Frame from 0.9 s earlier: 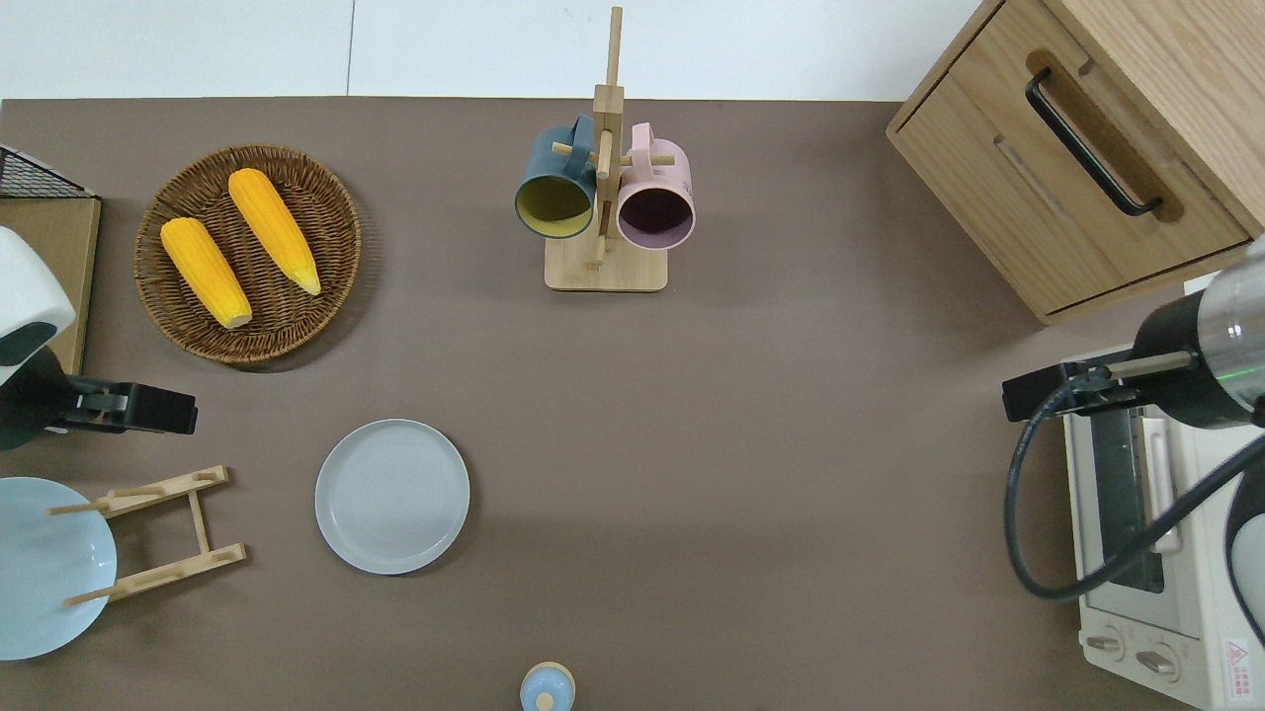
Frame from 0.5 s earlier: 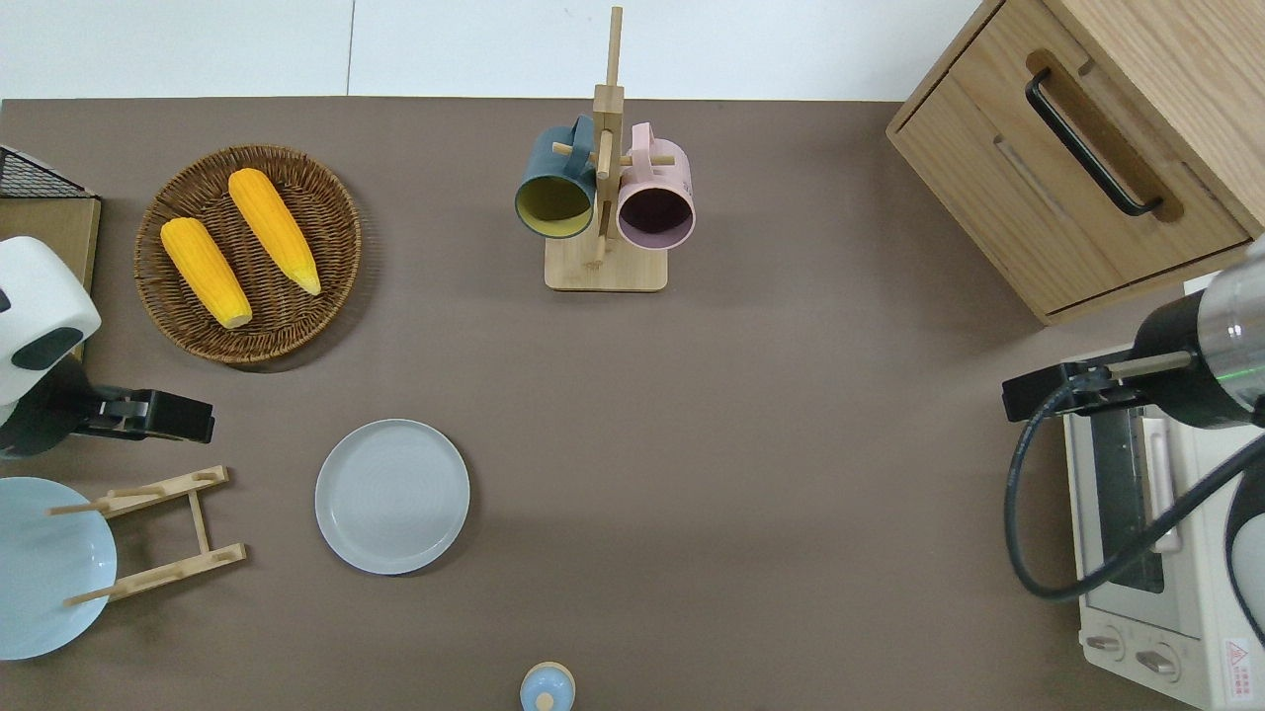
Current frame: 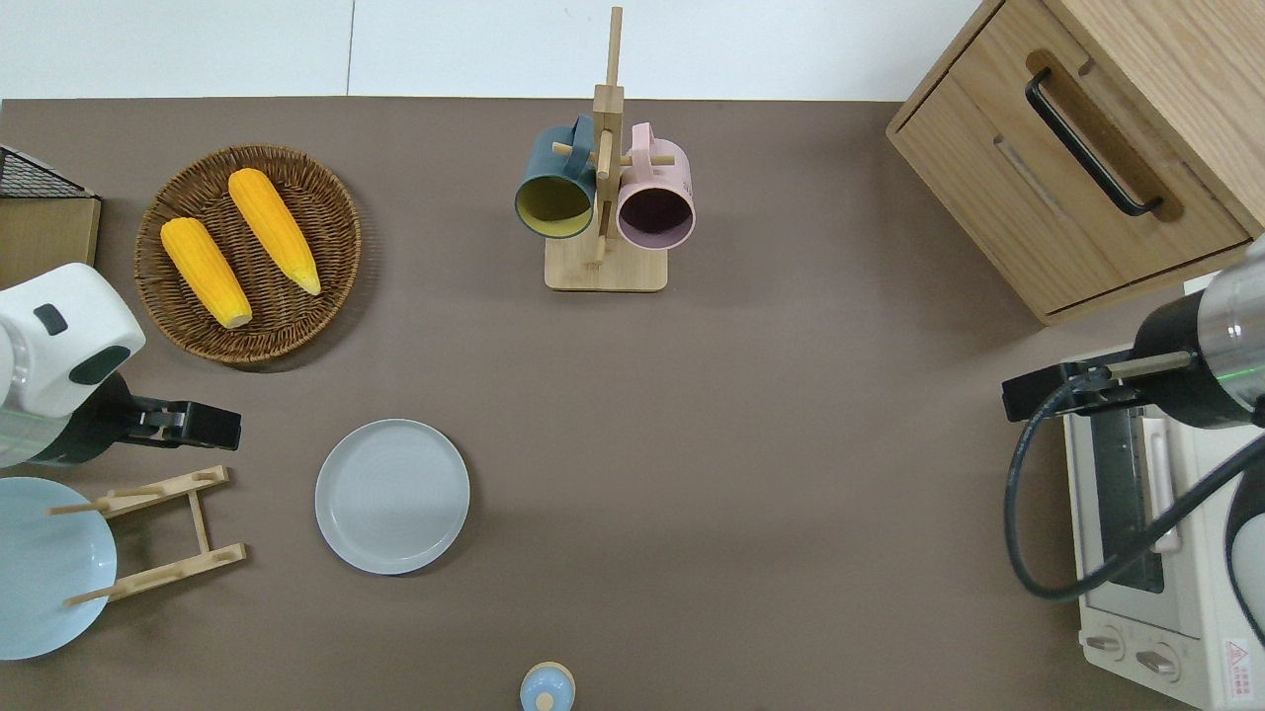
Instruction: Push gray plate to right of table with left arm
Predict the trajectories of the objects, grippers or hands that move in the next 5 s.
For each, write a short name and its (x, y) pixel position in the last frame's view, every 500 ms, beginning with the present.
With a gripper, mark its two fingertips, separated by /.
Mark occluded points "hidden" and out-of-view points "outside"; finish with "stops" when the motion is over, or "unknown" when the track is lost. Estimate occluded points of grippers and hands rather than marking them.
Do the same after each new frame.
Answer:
gray plate: (391, 496) (391, 496) (391, 496) (391, 496) (391, 496) (391, 496) (391, 496) (389, 501) (420, 503) (521, 486) (625, 467)
robot's left gripper: (233, 439)/(134, 434) (264, 462)/(172, 459) (294, 479)/(210, 478) (317, 504)/(240, 505) (330, 513)/(256, 514) (342, 508)/(272, 511) (345, 507)/(289, 509) (322, 505)/(318, 505) (345, 504)/(343, 505) (448, 492)/(446, 492) (556, 474)/(554, 474)

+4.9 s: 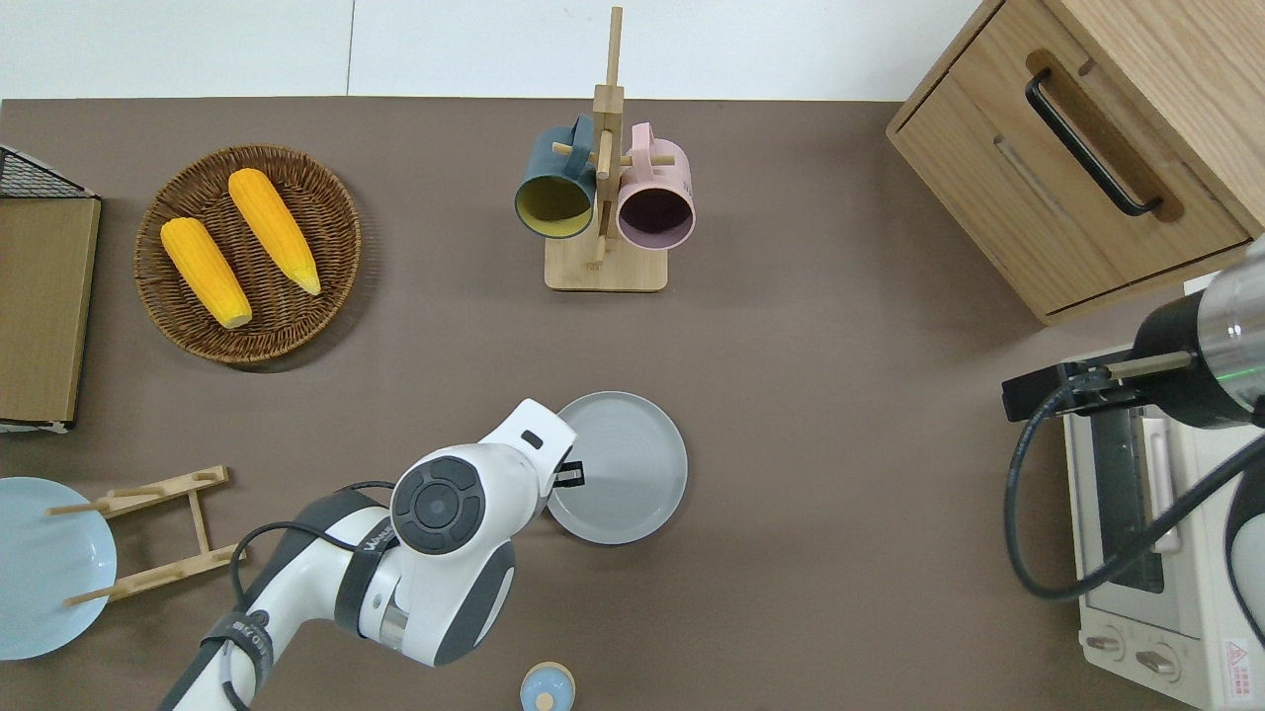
gray plate: (613, 468) (702, 457) (740, 455) (775, 455) (791, 454) stops
robot's left gripper: (546, 476)/(544, 476) (633, 471)/(631, 471) (697, 474)/(695, 475) (722, 473)/(718, 474) (739, 470)/(700, 481) (723, 449)/(655, 469) (640, 433)/(565, 448) (492, 421)/(408, 431) (384, 410)/(296, 417) (281, 398)/(185, 397) (194, 397)/(86, 390)

